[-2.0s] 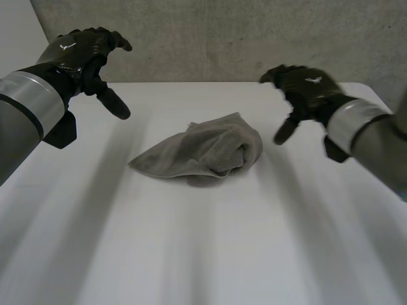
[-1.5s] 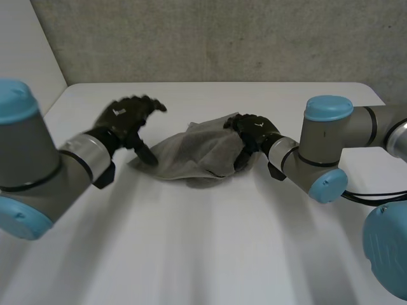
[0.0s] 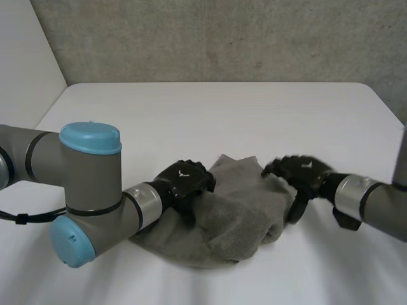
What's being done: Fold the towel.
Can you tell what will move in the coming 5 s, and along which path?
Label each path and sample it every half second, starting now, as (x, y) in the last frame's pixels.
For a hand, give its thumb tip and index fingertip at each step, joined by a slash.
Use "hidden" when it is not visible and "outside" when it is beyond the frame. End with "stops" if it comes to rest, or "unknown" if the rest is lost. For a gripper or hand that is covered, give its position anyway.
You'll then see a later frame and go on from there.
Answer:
grey towel: (219, 216) (209, 201) (206, 199) (205, 227) (206, 222) (209, 207) (212, 208) (215, 221) stops
left robot hand: (191, 223)/(212, 189) (158, 189)/(171, 169) (129, 184)/(148, 146) (155, 213)/(190, 156) (192, 243)/(231, 194) (169, 244)/(206, 199) (152, 254)/(190, 201) (149, 265)/(189, 205) (154, 261)/(185, 213) (158, 256)/(182, 222) (153, 234)/(171, 204)
right robot hand: (291, 220)/(263, 174) (269, 189)/(251, 168) (262, 193)/(236, 154) (292, 231)/(255, 171) (307, 229)/(277, 179) (316, 177)/(296, 149) (320, 155)/(305, 129) (314, 178)/(299, 137) (307, 196)/(292, 166) (299, 214)/(285, 194) (291, 217)/(276, 198)

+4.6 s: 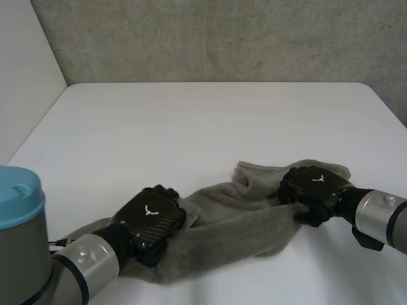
grey towel: (215, 224) (212, 221) (212, 120) (199, 123) (188, 173) (188, 176) (188, 177) (189, 178) stops
left robot hand: (159, 255)/(181, 224) (152, 230)/(170, 201) (114, 113)/(130, 97) (109, 143)/(121, 127) (106, 199)/(117, 177) (97, 190)/(107, 168) (98, 190)/(108, 168) (99, 192)/(110, 170) (100, 194)/(111, 171) stops
right robot hand: (298, 218)/(284, 200) (289, 214)/(274, 195) (293, 102)/(284, 86) (283, 132)/(274, 117) (281, 200)/(268, 179) (284, 203)/(268, 175) (286, 198)/(269, 172) (292, 188)/(276, 171) (296, 185)/(281, 171) (299, 188)/(285, 172) (302, 191)/(290, 173)

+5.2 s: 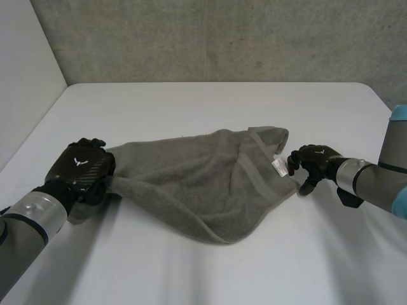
left robot hand: (100, 196)/(112, 173) (101, 196)/(113, 173) (102, 197)/(113, 174) (106, 199)/(116, 177) (113, 205)/(124, 183) (112, 203)/(122, 182) (113, 205)/(124, 183) (113, 206)/(125, 183) (114, 207)/(125, 184) (110, 207)/(126, 180) (104, 207)/(127, 174)
right robot hand: (303, 193)/(291, 173) (295, 191)/(286, 176) (296, 178)/(287, 168) (302, 161)/(293, 153) (292, 171)/(279, 161) (260, 182)/(239, 163) (285, 190)/(258, 166) (285, 192)/(261, 169) (279, 192)/(260, 173) (295, 183)/(280, 167) (325, 168)/(314, 155)

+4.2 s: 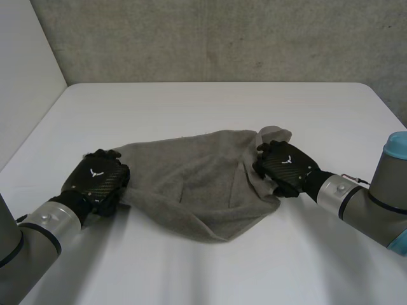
left robot hand: (114, 207)/(125, 184) (107, 207)/(126, 178) (101, 207)/(127, 172) (81, 233)/(112, 187) (73, 217)/(100, 203) (71, 219)/(100, 193) (68, 221)/(101, 183) (69, 221)/(99, 185) (74, 216)/(94, 203) (68, 230)/(91, 212) (75, 248)/(106, 223)
right robot hand: (277, 193)/(259, 174) (307, 177)/(293, 162) (337, 161)/(328, 150) (333, 165)/(323, 153) (333, 166)/(322, 154) (332, 167)/(322, 156) (332, 168)/(321, 157) (332, 169)/(321, 158) (333, 170)/(322, 159) (332, 171)/(321, 159) (330, 172)/(319, 160)

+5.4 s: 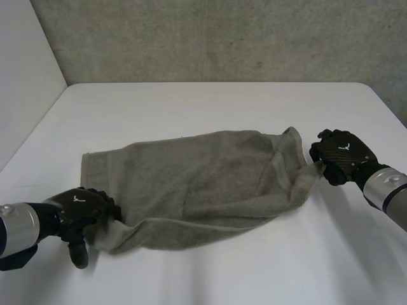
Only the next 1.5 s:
left robot hand: (81, 265)/(119, 219) (90, 254)/(127, 206) (91, 238)/(126, 188) (92, 229)/(127, 179)

